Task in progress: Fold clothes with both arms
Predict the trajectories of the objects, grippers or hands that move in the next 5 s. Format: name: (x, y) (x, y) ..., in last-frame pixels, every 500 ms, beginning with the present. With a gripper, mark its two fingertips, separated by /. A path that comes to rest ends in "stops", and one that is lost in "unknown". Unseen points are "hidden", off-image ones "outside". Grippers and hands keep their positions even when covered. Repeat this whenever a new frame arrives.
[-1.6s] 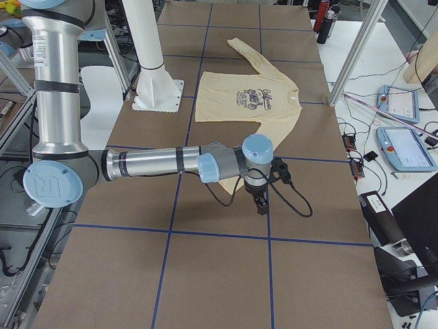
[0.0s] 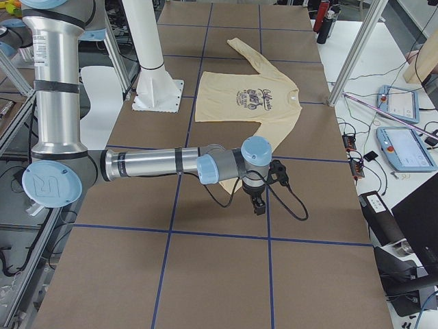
robot's right gripper: (248, 190)/(257, 211) (245, 188)/(254, 209) (241, 174)/(245, 193) (240, 168)/(235, 185) (237, 176)/(230, 191) (234, 182)/(228, 196) (233, 184)/(228, 196) (234, 185)/(229, 197) (234, 186)/(230, 197) stops

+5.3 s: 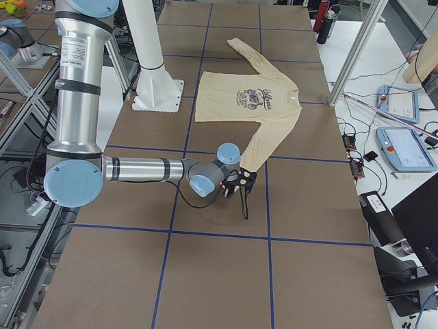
yellow long-sleeve shirt: (252, 105) (252, 105) (252, 103) (253, 102) (253, 100) (252, 98) (251, 95) stops
robot's left gripper: outside outside outside outside outside outside outside outside outside outside/(247, 3) (248, 12)/(245, 16)
robot's right gripper: (232, 192)/(232, 192) (232, 179)/(232, 179) (250, 139)/(250, 139) (266, 103)/(266, 103) (277, 82)/(277, 82) (281, 65)/(281, 65) (276, 52)/(276, 52) (268, 54)/(268, 55) (270, 49)/(269, 57) (268, 48)/(265, 62) (262, 75)/(257, 90)

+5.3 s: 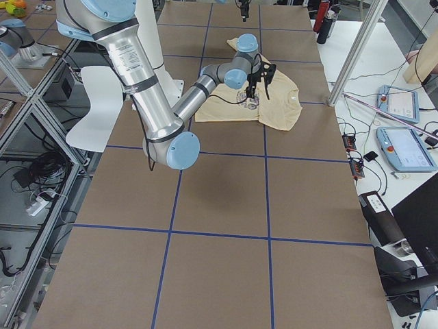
robot's left gripper: (247, 20)/(244, 23) (241, 29)/(239, 32) (240, 35)/(238, 38) (239, 36)/(237, 39) (238, 37)/(236, 39) (237, 37)/(236, 39) (236, 39)/(236, 39) (235, 38)/(235, 38) (242, 38)/(242, 38) (262, 44)/(262, 44) (265, 55)/(265, 55)
robot's right gripper: (258, 84)/(252, 98) (256, 88)/(249, 103) (256, 89)/(249, 103) (256, 88)/(250, 103) (256, 88)/(250, 103) (256, 88)/(250, 103) (256, 88)/(249, 103) (256, 88)/(250, 103) (257, 91)/(251, 105) (260, 97)/(253, 112) (266, 113)/(258, 128)

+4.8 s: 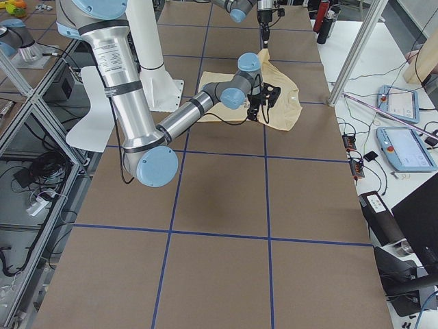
robot's left gripper: (265, 51)/(265, 51) (262, 66)/(262, 66) (256, 78)/(256, 78) (252, 86)/(252, 86) (249, 89)/(249, 89) (248, 91)/(248, 91) (246, 91)/(246, 93) (243, 81)/(243, 82) (241, 67)/(240, 68) (240, 58)/(240, 59) (240, 55)/(239, 56)
robot's right gripper: (264, 108)/(257, 123) (267, 119)/(259, 133) (268, 119)/(260, 134) (268, 119)/(260, 133) (268, 118)/(260, 133) (268, 118)/(260, 132) (268, 117)/(260, 132) (263, 112)/(254, 126) (239, 106)/(229, 118) (210, 105)/(199, 117) (205, 111)/(195, 122)

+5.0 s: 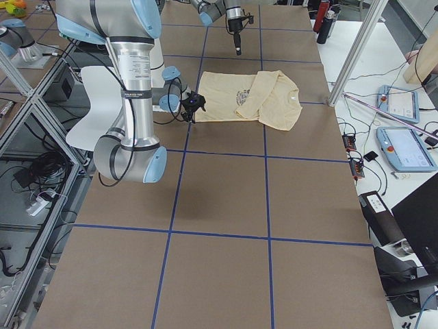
robot's left gripper: (240, 55)/(239, 56) (239, 55)/(239, 56) (239, 55)/(239, 56) (239, 55)/(239, 56) (239, 55)/(239, 56) (239, 54)/(239, 55) (227, 56)/(229, 58) (210, 68)/(213, 71) (207, 72)/(209, 75) (205, 73)/(207, 76) (203, 73)/(205, 76)
robot's right gripper: (205, 111)/(195, 122) (203, 113)/(194, 124) (202, 114)/(194, 124) (201, 115)/(194, 123) (198, 120)/(198, 120) (199, 118)/(199, 118) (197, 117)/(197, 117) stops

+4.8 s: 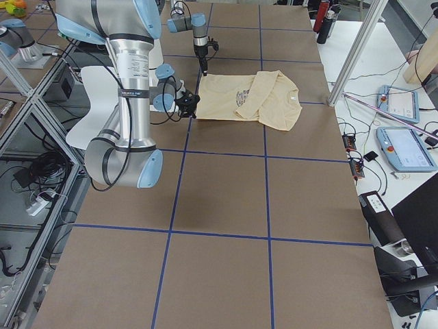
yellow long-sleeve shirt: (249, 99) (249, 99) (247, 99) (244, 100) (240, 100) (244, 101) (247, 101) (251, 102) (254, 102) (258, 102) (259, 104)
robot's left gripper: (204, 73)/(205, 76) (202, 74)/(203, 77) (203, 75)/(203, 75) (202, 71)/(202, 71) (195, 65)/(195, 65) (196, 61)/(196, 61) (219, 61)/(219, 61) (234, 57)/(234, 57) (241, 53)/(241, 53) (256, 57)/(256, 57) (264, 60)/(264, 60)
robot's right gripper: (195, 118)/(195, 118) (195, 118)/(195, 118) (195, 118)/(195, 118) (194, 117)/(194, 117) (184, 114)/(184, 114) (187, 110)/(187, 110) (214, 108)/(214, 108) (235, 109)/(235, 109) (248, 111)/(248, 111) (259, 114)/(259, 114) (269, 119)/(269, 119)

